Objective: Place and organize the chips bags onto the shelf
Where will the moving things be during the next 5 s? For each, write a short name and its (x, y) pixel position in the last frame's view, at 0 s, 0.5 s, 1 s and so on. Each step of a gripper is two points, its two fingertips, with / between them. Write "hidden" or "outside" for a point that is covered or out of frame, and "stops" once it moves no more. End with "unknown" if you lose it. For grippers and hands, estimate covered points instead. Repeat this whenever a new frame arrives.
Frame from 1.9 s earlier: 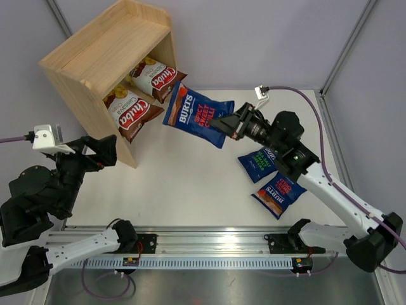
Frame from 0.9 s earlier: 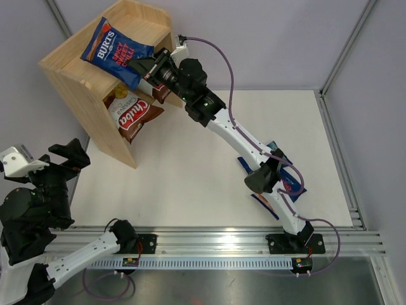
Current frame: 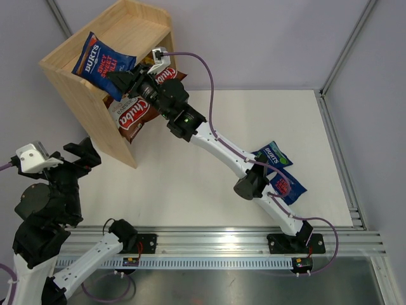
blue Burts spicy sweet chilli chips bag: (103, 66) (106, 65) (108, 66) (107, 66) (103, 66) (98, 70) (96, 68) (98, 70) (97, 69) (95, 69) (93, 69)
robot's left gripper: (59, 151)/(87, 137) (67, 147)/(96, 136) (70, 146)/(99, 136) (72, 145)/(101, 136) (74, 146)/(103, 136) (73, 146)/(102, 136) (74, 145)/(103, 136) (76, 145)/(105, 136) stops
robot's right gripper: (107, 74)/(112, 74) (112, 72)/(124, 71) (117, 75)/(131, 72) (125, 73)/(131, 72) (120, 75)/(123, 75) (112, 80)/(114, 80) (107, 78)/(109, 77) (106, 80)/(118, 78) (118, 78)/(126, 77) (118, 76)/(119, 76) (115, 79)/(116, 79)

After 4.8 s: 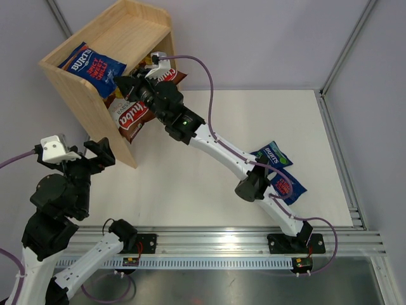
robot's left gripper: (77, 145)/(106, 137) (77, 145)/(106, 137) (85, 144)/(114, 138) (127, 143)/(152, 149) (147, 159)/(168, 168) stops
robot's right gripper: (115, 79)/(116, 79) (110, 80)/(123, 80) (125, 83)/(148, 80) (257, 108)/(278, 115) (282, 156)/(296, 170) (278, 158)/(286, 168) (277, 157)/(283, 166) (275, 155)/(282, 165) (278, 156)/(288, 168) (280, 157)/(283, 161) (279, 155)/(282, 159)

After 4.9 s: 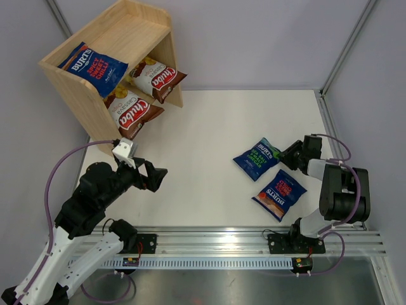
blue and green Burts sea salt and vinegar chips bag: (258, 159) (257, 157) (255, 150) (252, 139) (240, 133) (233, 138) (232, 144) (225, 150) (215, 148) (211, 135) (216, 123)
robot's left gripper: (146, 160)/(167, 169) (146, 160)/(167, 169) (157, 161)/(176, 168) (182, 159)/(196, 165) (200, 157)/(210, 167) (212, 148)/(221, 163) (229, 148)/(232, 164) (227, 158)/(227, 162) (210, 160)/(210, 163) (214, 145)/(216, 146) (211, 140)/(215, 142)
robot's right gripper: (279, 155)/(283, 160) (281, 157)/(281, 157) (273, 142)/(273, 142) (262, 126)/(262, 126) (252, 120)/(252, 120) (250, 127)/(250, 127) (251, 129)/(251, 129) (251, 130)/(251, 130) (255, 159)/(258, 147) (232, 154)/(232, 150) (227, 144)/(227, 144)

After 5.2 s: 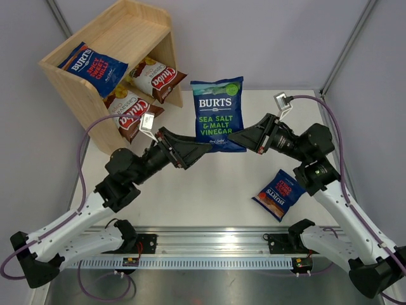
blue and green Burts sea salt and vinegar chips bag: (219, 115) (213, 104) (210, 105) (210, 107) (211, 108) (201, 93) (179, 60) (150, 40) (131, 38) (126, 41) (121, 34)
robot's left gripper: (204, 139)/(211, 144) (204, 141)/(205, 146) (209, 136)/(210, 139) (208, 133)/(209, 136) (210, 134)/(210, 135) (209, 131)/(210, 131) (192, 90)/(193, 89) (162, 56)/(163, 54) (146, 51)/(146, 49) (142, 52)/(142, 50) (138, 43)/(139, 41)
robot's right gripper: (229, 135)/(229, 135) (222, 121)/(222, 121) (218, 123)/(218, 123) (218, 125)/(218, 125) (219, 128)/(219, 128) (222, 129)/(226, 128) (266, 133)/(280, 129) (267, 145)/(283, 141) (266, 147)/(284, 143) (268, 147)/(285, 143) (273, 152)/(290, 145)

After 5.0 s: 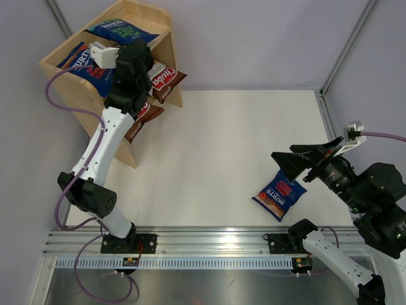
blue and green Burts sea salt and vinegar chips bag: (121, 34) (121, 34) (126, 35) (126, 33) (137, 28) (140, 25) (138, 24) stops
robot's left gripper: (139, 43)/(139, 41) (139, 43)/(140, 41) (144, 46)/(144, 44) (141, 45)/(142, 43) (156, 38)/(157, 36) (157, 34)/(158, 32) (154, 33)/(154, 31) (151, 33)/(153, 21) (150, 34)/(154, 11) (150, 35)/(158, 11) (152, 37)/(162, 14)
robot's right gripper: (273, 151)/(290, 145) (274, 155)/(291, 147) (274, 155)/(292, 147) (274, 156)/(292, 148) (278, 167)/(292, 157) (279, 172)/(292, 161) (281, 174)/(293, 164) (279, 175)/(291, 165) (281, 176)/(293, 166) (283, 177)/(294, 167) (280, 178)/(291, 167)

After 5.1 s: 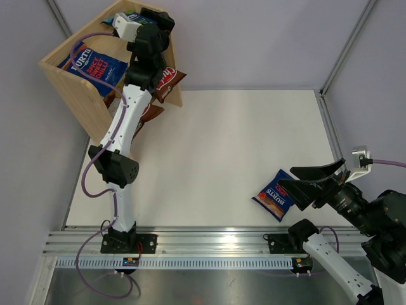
robot's left gripper: (152, 37)/(162, 15) (152, 41)/(165, 19) (155, 52)/(170, 33) (150, 60)/(168, 44) (147, 56)/(169, 45) (165, 60)/(187, 55) (193, 125)/(210, 134) (194, 182)/(206, 192) (195, 187)/(205, 200) stops
robot's right gripper: (280, 178)/(291, 167) (278, 179)/(289, 167) (277, 179)/(288, 168) (259, 166)/(274, 160) (239, 154)/(259, 156) (243, 150)/(264, 152) (283, 153)/(303, 164) (279, 157)/(296, 164) (276, 168)/(292, 171) (279, 174)/(289, 175) (277, 170)/(293, 173)

